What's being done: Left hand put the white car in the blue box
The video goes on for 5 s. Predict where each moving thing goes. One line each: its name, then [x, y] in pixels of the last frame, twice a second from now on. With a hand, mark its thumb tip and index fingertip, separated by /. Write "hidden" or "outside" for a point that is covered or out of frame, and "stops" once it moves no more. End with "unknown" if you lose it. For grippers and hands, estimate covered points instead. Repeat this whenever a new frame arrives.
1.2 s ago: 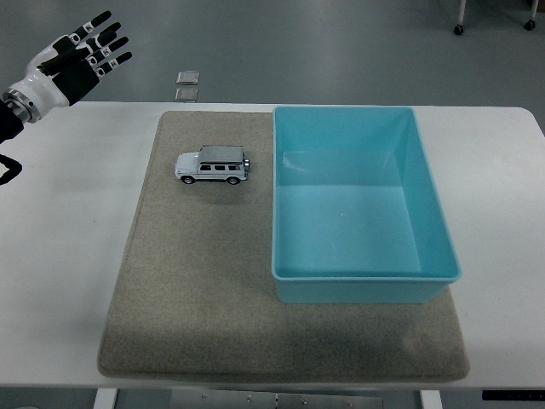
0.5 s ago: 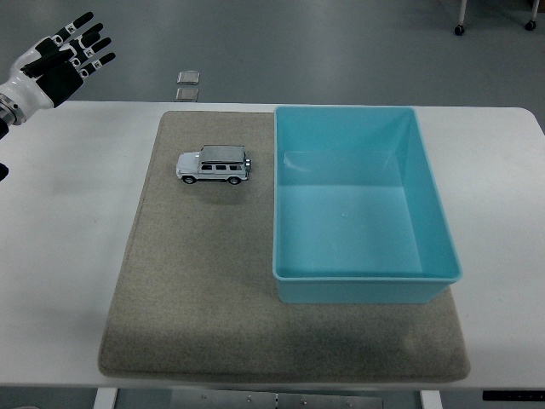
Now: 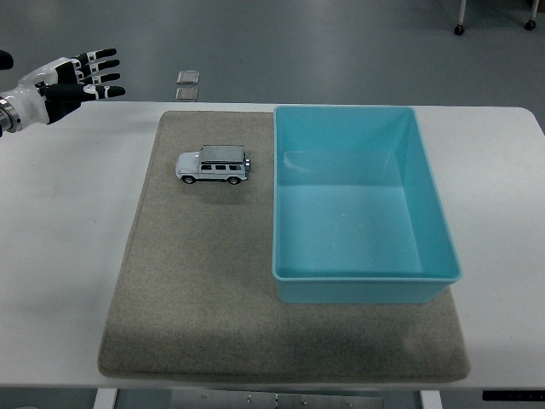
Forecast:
white toy car: [213, 165] [213, 165] [213, 165] [213, 165] [213, 165] [213, 165] [213, 165] [212, 165] [207, 162] [193, 136] [213, 95]
left robot hand: [124, 91]/[116, 51] [122, 128]/[120, 68] [130, 146]/[140, 82] [129, 150]/[147, 86] [165, 152]/[192, 87] [205, 176]/[235, 115] [220, 186]/[250, 132] [217, 182]/[241, 141] [215, 176]/[230, 140] [201, 150]/[216, 114] [219, 111]/[237, 70]

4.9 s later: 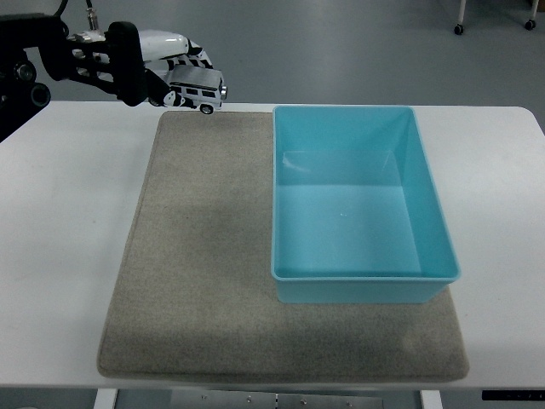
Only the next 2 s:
white toy car: [187, 89] [306, 117] [359, 159] [364, 190] [367, 187]
left robot hand: [195, 105]/[211, 66] [307, 136]/[331, 89] [356, 176]/[387, 133] [358, 179]/[411, 111] [324, 108]/[342, 32]

